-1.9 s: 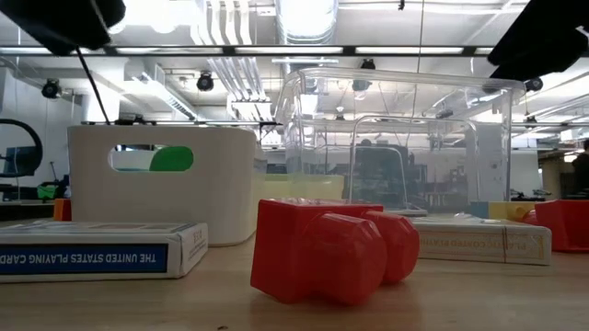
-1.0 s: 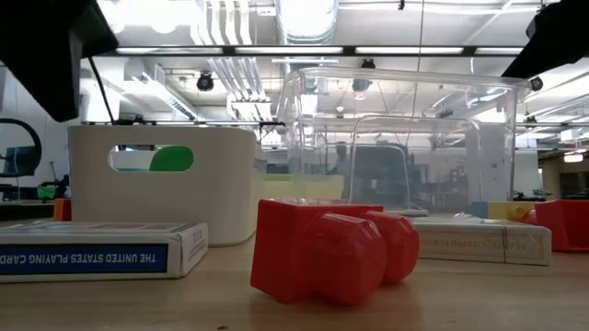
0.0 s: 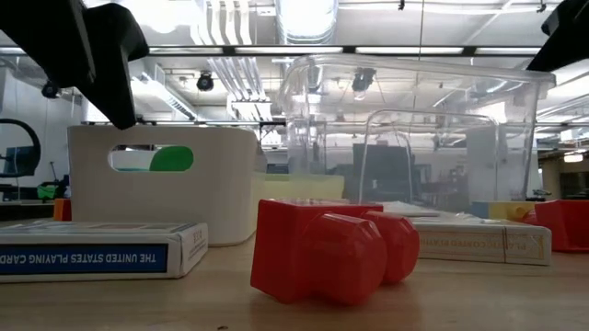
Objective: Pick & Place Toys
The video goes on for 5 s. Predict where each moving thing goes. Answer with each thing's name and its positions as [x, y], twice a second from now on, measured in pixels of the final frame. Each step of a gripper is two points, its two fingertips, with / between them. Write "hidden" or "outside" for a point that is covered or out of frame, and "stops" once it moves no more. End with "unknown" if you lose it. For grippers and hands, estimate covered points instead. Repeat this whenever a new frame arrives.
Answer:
white bin with handle slots: [166, 186] [166, 186] [167, 186] [169, 187] [171, 188] [172, 186] [170, 176] [171, 167] [170, 174] [172, 185] [172, 185]
green toy: [172, 179] [172, 179] [173, 180] [175, 181] [178, 181] [180, 179] [172, 169] [163, 162] [160, 169] [161, 179] [160, 179]
robot's left gripper: [130, 125]/[86, 90] [134, 125]/[89, 92] [104, 177]/[39, 158] [115, 201]/[39, 207] [119, 217]/[38, 223] [115, 231]/[28, 258] [76, 254]/outside [68, 252]/outside [61, 246]/outside [55, 227]/outside [45, 212]/outside
robot's right gripper: [583, 22]/[530, 72] outside/[521, 41] outside/[579, 34] outside/[578, 37] outside/[577, 39] outside/[573, 37] outside/[573, 37] outside/[573, 36] outside/[573, 36] outside/[573, 35] outside/[574, 34]

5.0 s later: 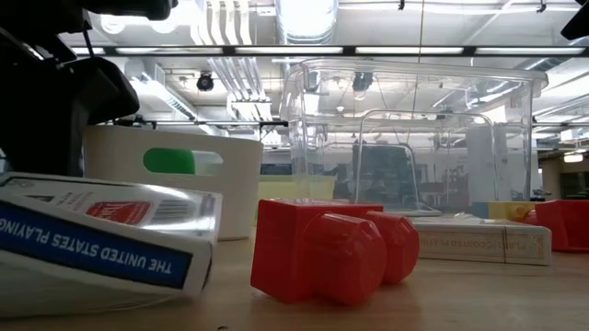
blue and white playing card box: [87, 239] [69, 291] [69, 291] [69, 291] [69, 291] [69, 291] [68, 291] [63, 291] [69, 289] [80, 288] [80, 271]
green toy: [160, 179] [157, 179] [150, 179] [146, 179] [142, 179] stops
red toy block: hidden [78, 218] [74, 218] [69, 218] [63, 219] stops
robot's left gripper: [46, 212]/outside [40, 214]/outside [99, 170]/[34, 103] [149, 98]/outside [154, 165]/outside [176, 198]/[37, 176] [166, 254]/[14, 321] [133, 291]/outside [124, 312]/outside [112, 318]/outside [113, 278]/outside

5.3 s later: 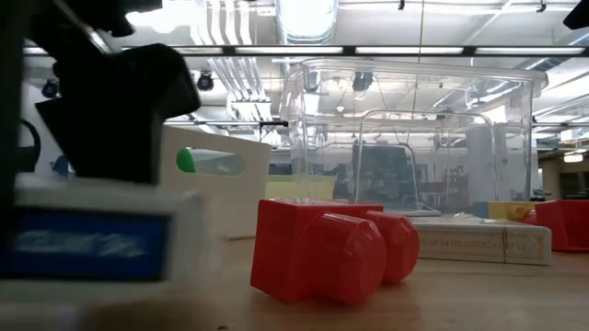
blue and white playing card box: [66, 240] [143, 39] hidden hidden hidden [403, 68] [403, 108] [403, 148] [388, 151] [371, 127] [357, 124]
clear plastic bin: [411, 144] [411, 144] [411, 144] [411, 144] [411, 144] [413, 144] [418, 143] [422, 143] [404, 143] stops
robot's left gripper: [140, 243]/[9, 261] [203, 89]/[160, 4] [306, 7]/outside outside [371, 48]/[391, 19] [397, 113]/[418, 93] [400, 165]/[419, 148] [394, 171]/[414, 155] [381, 167]/[402, 149] [373, 137]/[382, 116] [378, 132]/[353, 128]
robot's right gripper: outside/[577, 22] outside/[578, 18] outside/[576, 17] outside/[569, 14] outside/[568, 14] outside/[563, 13] stops

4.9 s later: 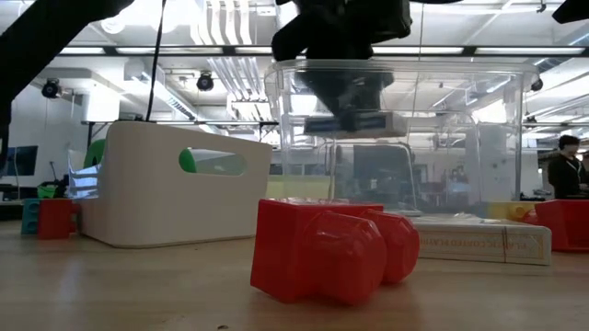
blue and white playing card box: [355, 125] [363, 120] [371, 116] [387, 110] [384, 140] [367, 177] [359, 187] [360, 198] stops
white bin with handle slots: [171, 185] [168, 185] [166, 185] [166, 185] [161, 185] [148, 185] [137, 185] stops
clear plastic bin: [399, 144] [408, 140] [416, 135] [416, 135] [404, 132] [380, 130] [368, 137] stops
green toy: [139, 179] [137, 179] [134, 179] [134, 179] [133, 179] [128, 179] [124, 178] stops
yellow toy block: [517, 221] [540, 224] [563, 228] stops
red toy block: [59, 219] [58, 219] [56, 219] [56, 219] [51, 219] [38, 219] [27, 220] stops
robot's left gripper: [374, 133]/[353, 127] [393, 120]/[344, 130] [394, 115]/[348, 124] [415, 97]/[373, 115] [408, 141]/[362, 158] [390, 174]/[339, 189] [381, 184]/[330, 197] [384, 183]/[331, 198] [385, 178]/[331, 196] [382, 118]/[330, 134] outside
robot's right gripper: outside/[564, 17] outside/[563, 18] outside/[563, 18] outside/[562, 18] outside/[561, 17] outside/[560, 17] outside/[561, 17] outside/[562, 18] outside/[563, 18] outside/[563, 18] outside/[535, 10]

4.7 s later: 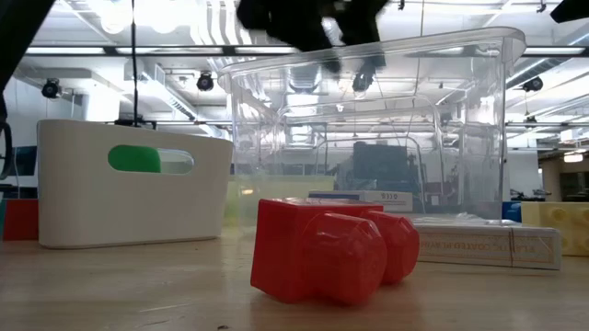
green toy: [122, 178] [122, 178] [122, 178] [122, 178] [122, 178] [124, 178] [127, 178] [121, 177] [112, 176] stops
robot's left gripper: [378, 65]/[337, 68] outside [154, 85]/[165, 30] [90, 110]/[94, 107] [5, 139]/[5, 139] [2, 170]/[2, 170] [48, 184]/[48, 184] [115, 187]/[115, 187] [136, 181]/[136, 181] [125, 116]/[125, 116] [112, 75]/[112, 75]
robot's right gripper: outside/[561, 16] outside/[517, 13] outside/[484, 26] outside/[474, 30] [487, 2]/[479, 48] outside [498, 34]/[497, 35] [527, 24]/[526, 27] [517, 67]/[516, 68] [490, 82]/[490, 83] [520, 30]/[520, 31]

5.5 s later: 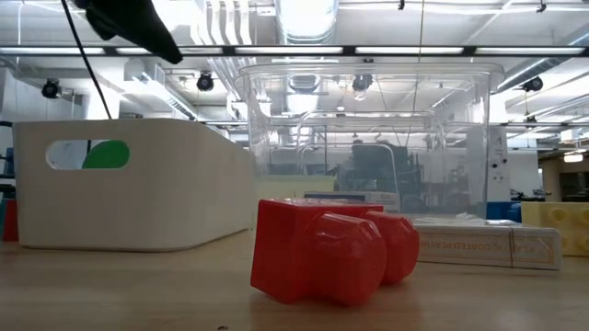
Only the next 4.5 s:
robot's left gripper: [179, 59]/[179, 59] [194, 71]/[198, 67] [194, 74]/[203, 66] [194, 74]/[203, 66] [193, 74]/[203, 66] [193, 74]/[203, 66] [194, 73]/[204, 66] [230, 41]/[238, 26] outside outside
robot's right gripper: outside outside outside outside outside outside [587, 96]/outside outside outside outside

